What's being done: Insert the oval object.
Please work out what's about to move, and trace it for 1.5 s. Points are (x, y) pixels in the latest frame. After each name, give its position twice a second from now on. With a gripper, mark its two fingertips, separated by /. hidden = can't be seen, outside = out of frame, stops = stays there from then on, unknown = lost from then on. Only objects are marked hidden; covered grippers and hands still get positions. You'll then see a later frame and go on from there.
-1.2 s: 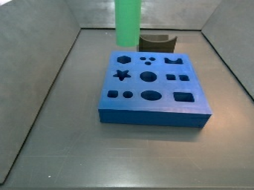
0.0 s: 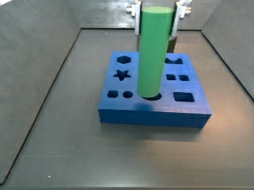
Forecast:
green oval peg: (153, 51) (150, 56) (152, 60) (156, 60)
robot gripper: (139, 35)/(172, 37) (137, 42)/(168, 44) (140, 47)/(169, 49) (143, 47)/(173, 50)

